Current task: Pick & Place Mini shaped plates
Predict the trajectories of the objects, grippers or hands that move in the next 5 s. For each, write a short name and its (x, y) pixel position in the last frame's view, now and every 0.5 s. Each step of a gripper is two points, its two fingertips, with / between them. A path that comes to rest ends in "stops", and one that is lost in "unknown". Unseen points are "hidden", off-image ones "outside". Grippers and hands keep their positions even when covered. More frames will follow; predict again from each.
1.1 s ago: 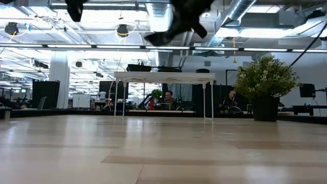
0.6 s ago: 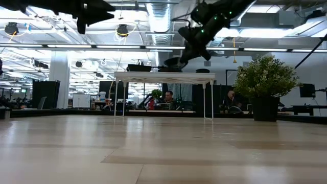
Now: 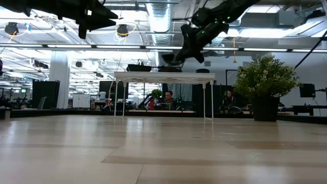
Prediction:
small black plate: (172, 60) (168, 63) (168, 68) hidden hidden hidden hidden hidden hidden hidden hidden
robot's left gripper: (116, 32)/(118, 27) (116, 34)/(118, 29) (116, 35)/(118, 29) (114, 27)/(115, 22) (98, 30)/(97, 24) (89, 39)/(88, 32) (91, 43)/(90, 35) (87, 26)/(85, 18) (88, 26)/(85, 18) (92, 33)/(89, 26) (94, 37)/(91, 30)
robot's right gripper: (175, 58)/(175, 58) (171, 61)/(171, 62) (171, 61)/(173, 64) (173, 51)/(175, 54) (182, 2)/(183, 6) outside outside/(235, 3) (244, 33)/(243, 38) (256, 43)/(252, 49) (260, 44)/(254, 50) (261, 43)/(255, 49)

